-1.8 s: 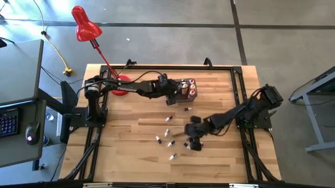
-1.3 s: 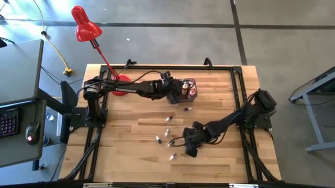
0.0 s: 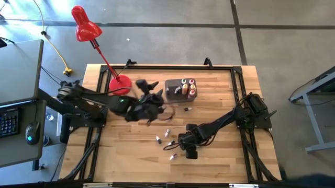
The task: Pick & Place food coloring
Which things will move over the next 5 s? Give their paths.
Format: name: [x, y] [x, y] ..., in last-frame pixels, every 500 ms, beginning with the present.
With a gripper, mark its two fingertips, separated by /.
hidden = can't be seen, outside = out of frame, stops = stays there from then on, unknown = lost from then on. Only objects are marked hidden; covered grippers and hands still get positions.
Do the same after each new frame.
robot's left gripper: [159, 82]/[163, 89] [149, 101]/[153, 109] [141, 112]/[146, 121] [142, 114]/[146, 123] [142, 115]/[146, 124] [143, 117]/[146, 126] [145, 127]/[148, 134] [147, 125]/[149, 133] [148, 120]/[150, 127] stops
robot's right gripper: [187, 145]/[187, 140] [190, 143]/[190, 139] [185, 138]/[185, 136] [168, 97]/[168, 94] [172, 89]/[173, 86] [174, 103]/[174, 97] [197, 132]/[195, 126] [202, 147]/[200, 141] [202, 146]/[200, 141] [183, 123]/[182, 120] [177, 92]/[177, 89]

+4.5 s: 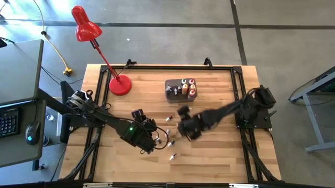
small blue food coloring bottle: [159, 140] [159, 140] [159, 140] hidden hidden hidden hidden [145, 136] hidden [146, 136] [146, 136]
robot's left gripper: [148, 118]/[151, 126] [149, 119]/[151, 126] [151, 121]/[153, 128] [155, 129]/[155, 137] [162, 139]/[158, 146] [162, 136]/[160, 143] [160, 136]/[158, 142] [151, 125]/[151, 130] [142, 127]/[144, 131] [134, 127]/[137, 130] [139, 133]/[142, 136]
robot's right gripper: [183, 123]/[182, 120] [177, 92]/[177, 89] [175, 89]/[175, 84] [191, 105]/[190, 100] [200, 112]/[201, 107] [202, 117]/[201, 112] [204, 116]/[204, 111] [204, 115]/[203, 110] [204, 115]/[203, 110] [204, 114]/[204, 108] [204, 111]/[204, 106]

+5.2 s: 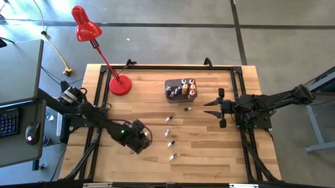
robot's left gripper: [142, 132]/[145, 135] [145, 132]/[148, 134] [146, 134]/[149, 136] [145, 136]/[148, 139] [145, 137]/[148, 140] [142, 137]/[144, 141] [145, 133]/[145, 138] [148, 135]/[147, 140] [149, 137]/[148, 141] [149, 137]/[148, 141] [155, 133]/[155, 135]

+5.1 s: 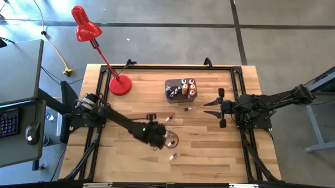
small dark food coloring bottle: [188, 109] [188, 109] [188, 109] [188, 109] [188, 109] [188, 109] [188, 109] [188, 110] [187, 113] [182, 106] [175, 93]
robot's left gripper: [159, 126]/[159, 129] [170, 94]/[171, 97] [171, 90]/[172, 93] [174, 91]/[175, 96] [162, 89]/[163, 94] [159, 93]/[161, 99] stops
robot's right gripper: [204, 111]/[204, 106] [204, 111]/[204, 106] [204, 111]/[204, 106] [201, 115]/[201, 110] [191, 117]/[190, 112] [186, 113]/[186, 109] [186, 112]/[186, 108] [188, 113]/[188, 109] [188, 113]/[188, 112] [179, 106]/[180, 104] [177, 93]/[178, 90]

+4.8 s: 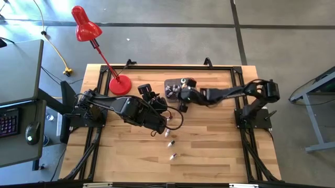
small red food coloring bottle: [169, 119] [169, 119] [169, 119] [169, 119] [169, 119] hidden hidden hidden hidden [177, 97] [177, 97]
robot's left gripper: [159, 94]/[161, 100] [159, 95]/[161, 101] [155, 106]/[157, 112] [140, 110]/[144, 115] stops
robot's right gripper: [177, 94]/[177, 92] [175, 95]/[176, 90] [175, 124]/[173, 118] [171, 127]/[169, 121] [169, 120]/[167, 115] [171, 119]/[169, 114] [170, 118]/[169, 116] [172, 92]/[173, 90] [174, 89]/[175, 85] [170, 123]/[168, 118] [168, 140]/[165, 136]

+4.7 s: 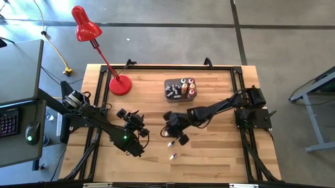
small labeled food coloring bottle: [167, 133] [166, 132] [166, 132] hidden hidden hidden hidden [171, 97] stops
robot's left gripper: [139, 111]/[144, 115] [140, 110]/[144, 114] [140, 111]/[144, 114] [140, 111]/[144, 115] [140, 111]/[144, 115] [140, 111]/[144, 115] [140, 111]/[144, 115] [141, 112]/[146, 116] [151, 121]/[154, 126] [172, 141]/[173, 147] [171, 140]/[172, 146]
robot's right gripper: [168, 135]/[165, 130] [168, 136]/[165, 131] [168, 133]/[166, 130] [165, 121]/[165, 119] [176, 84]/[177, 81] [173, 88]/[174, 85] [170, 104]/[170, 99] [175, 145]/[172, 140] [180, 146]/[178, 141] [193, 129]/[193, 124] [196, 126]/[196, 121]

